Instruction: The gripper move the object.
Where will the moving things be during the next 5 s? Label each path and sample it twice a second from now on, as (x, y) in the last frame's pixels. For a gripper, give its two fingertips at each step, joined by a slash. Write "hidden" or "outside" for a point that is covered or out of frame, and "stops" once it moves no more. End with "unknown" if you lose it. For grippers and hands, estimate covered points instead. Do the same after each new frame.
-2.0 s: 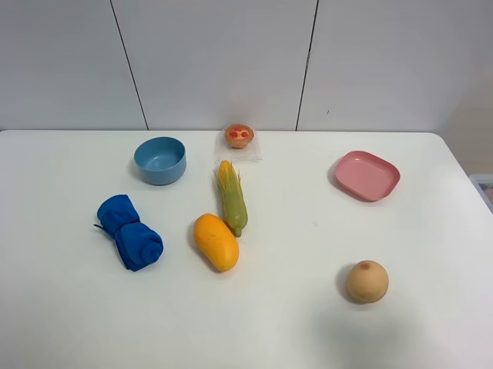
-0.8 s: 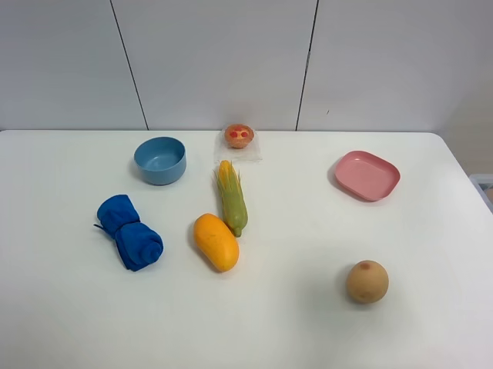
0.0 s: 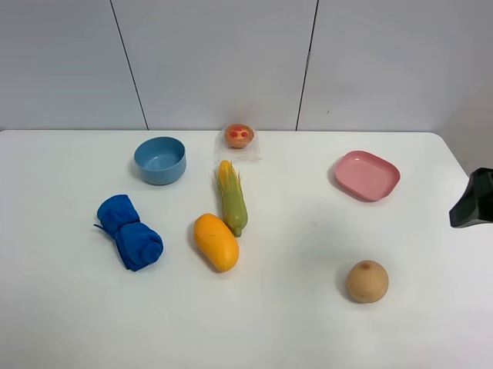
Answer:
round tan fruit: (367, 281) (367, 281) (367, 281) (367, 281) (367, 281) (367, 281) (367, 281) (368, 285) (371, 262) (377, 220) (372, 174)
black robot gripper: (452, 227)/(491, 223) (444, 233)/(491, 230) (402, 244)/(475, 239) (368, 259)/(438, 253) (355, 289)/(418, 280) (344, 286)/(404, 277) (340, 294)/(398, 284) (349, 298)/(390, 285) (357, 274)/(390, 261) (364, 230)/(397, 218) (362, 186)/(393, 173)

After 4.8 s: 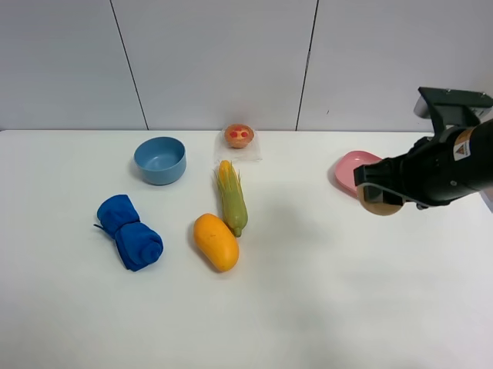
round tan fruit: (381, 191) (355, 138) (246, 102) (211, 113) (176, 124) (157, 135) (158, 146) (159, 156) stops
black robot gripper: (369, 201)/(401, 189) (347, 154)/(374, 137) (236, 117)/(260, 110) (200, 130)/(223, 123) (163, 143)/(186, 137) (142, 152)/(166, 145) (140, 154)/(170, 145) (138, 155)/(174, 143) (148, 118)/(200, 95) (219, 60)/(279, 36) (350, 66)/(406, 50)

